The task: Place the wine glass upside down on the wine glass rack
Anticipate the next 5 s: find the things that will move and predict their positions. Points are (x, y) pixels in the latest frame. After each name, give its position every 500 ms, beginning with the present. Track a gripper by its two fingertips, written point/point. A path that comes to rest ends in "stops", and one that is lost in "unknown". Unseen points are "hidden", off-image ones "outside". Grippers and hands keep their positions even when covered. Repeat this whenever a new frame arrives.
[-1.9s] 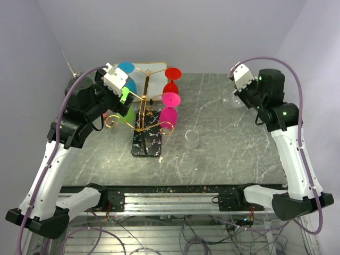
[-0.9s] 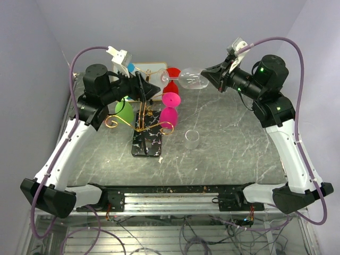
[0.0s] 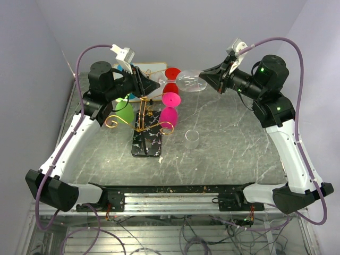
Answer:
clear wine glass: (183, 81) (181, 82) (177, 82) (168, 79) (153, 86) (140, 107) (135, 131) (130, 144) (127, 142) (126, 137) (123, 135)
robot's left gripper: (157, 84)/(159, 85) (159, 83)/(159, 83) (155, 83)/(155, 83) (145, 80)/(145, 80) (124, 78)/(124, 78) (111, 91)/(111, 91) (112, 109)/(112, 109) (115, 122)/(115, 122) (117, 121)/(117, 121) (117, 115)/(117, 115) (114, 114)/(114, 114)
robot's right gripper: (199, 73)/(200, 72) (199, 74)/(200, 73) (201, 78)/(207, 69) (207, 79)/(218, 68) (213, 96)/(232, 83) (223, 106)/(241, 97) (223, 109)/(241, 101) (222, 110)/(240, 101) stops

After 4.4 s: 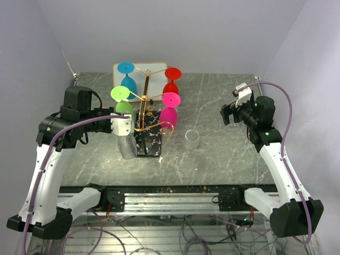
clear wine glass: (126, 138) (124, 135) (120, 133) (118, 135) (117, 136) (117, 138) (119, 141) (118, 140) (116, 136) (116, 134) (114, 133)
robot's left gripper: (117, 116)/(117, 116) (115, 114)/(115, 114) (111, 113)/(111, 113) (107, 114)/(107, 114) (105, 116)/(105, 116) (110, 117)/(110, 117) (112, 119)/(112, 120) (112, 122)/(112, 125) (112, 121)/(112, 129) (112, 121)/(112, 136) (108, 105)/(121, 127)
robot's right gripper: (221, 111)/(238, 101) (221, 111)/(238, 101) (221, 111)/(237, 102) (221, 112)/(238, 103) (221, 112)/(238, 103) (221, 112)/(238, 103) (221, 112)/(238, 103) (222, 112)/(239, 103) (222, 112)/(239, 103) (221, 114)/(237, 104) (210, 125)/(220, 112)

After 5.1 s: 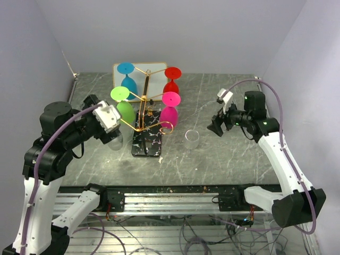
clear wine glass: (192, 140) (192, 140) (193, 139) (198, 136) (217, 113) (222, 78) (208, 63) (184, 64) (171, 69) (169, 72) (168, 74)
robot's left gripper: (106, 102)/(120, 123) (93, 96)/(113, 112) (91, 99)/(112, 115) (93, 99)/(113, 115) (98, 98)/(117, 113) (98, 86)/(119, 99) (97, 79)/(118, 90) (103, 72)/(123, 81) (116, 77)/(132, 82) (133, 78)/(142, 79) (138, 77)/(144, 78)
robot's right gripper: (207, 127)/(217, 113) (194, 131)/(201, 118) (193, 134)/(196, 128) (199, 129)/(199, 128) (223, 105)/(224, 104) (236, 69)/(237, 68) (224, 55)/(225, 55) (202, 54)/(203, 53) (187, 58)/(187, 57) (186, 60)/(186, 59) (187, 63)/(188, 62)

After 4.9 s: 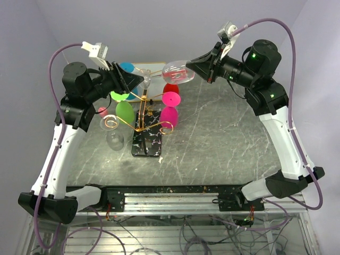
clear wine glass: (168, 74) (168, 74) (167, 75) (164, 78) (160, 81) (152, 86) (148, 106) (144, 123) (146, 130) (151, 135) (151, 136)
robot's left gripper: (137, 77)/(143, 78) (140, 78)/(145, 79) (144, 79)/(146, 80) (141, 79)/(141, 79) (135, 80)/(135, 80) (125, 79)/(125, 79) (122, 89)/(122, 89) (123, 102)/(123, 102) (134, 107)/(134, 107) (142, 112)/(142, 112) (150, 118)/(150, 118)
robot's right gripper: (187, 63)/(188, 62) (187, 63)/(187, 62) (185, 64)/(186, 63) (183, 70)/(185, 67) (185, 77)/(196, 61) (203, 83)/(218, 68) (209, 96)/(225, 84) (217, 112)/(234, 103) (224, 110)/(241, 102) stops

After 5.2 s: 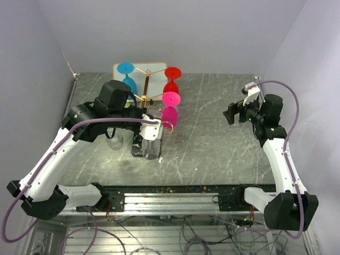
clear wine glass: (152, 135) (157, 137) (162, 138) (167, 140) (165, 142) (161, 145) (160, 144) (161, 142) (165, 139) stops
robot's left gripper: (153, 118)/(153, 118) (162, 120)/(162, 120) (167, 121)/(167, 121) (171, 124)/(171, 124) (170, 126)/(170, 126) (165, 129)/(165, 129) (163, 130)/(162, 132) (162, 131)/(160, 134) (162, 132)/(159, 137) (160, 128)/(152, 144) (125, 104)/(131, 128)
robot's right gripper: (224, 112)/(240, 104) (224, 112)/(240, 104) (223, 113)/(239, 105) (223, 113)/(239, 105) (223, 114)/(238, 106) (223, 115)/(238, 106) (223, 115)/(239, 106) (223, 115)/(239, 106) (223, 115)/(238, 107) (223, 115)/(239, 107) (232, 103)/(251, 96)

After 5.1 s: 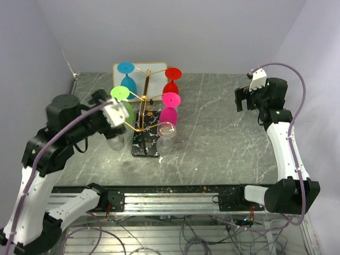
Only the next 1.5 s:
robot's left gripper: (111, 97)/(124, 119) (57, 101)/(84, 99) (48, 111)/(74, 105) (52, 113)/(78, 109)
robot's right gripper: (236, 100)/(256, 94) (248, 98)/(270, 96) (249, 101)/(273, 97) (250, 107)/(274, 103)

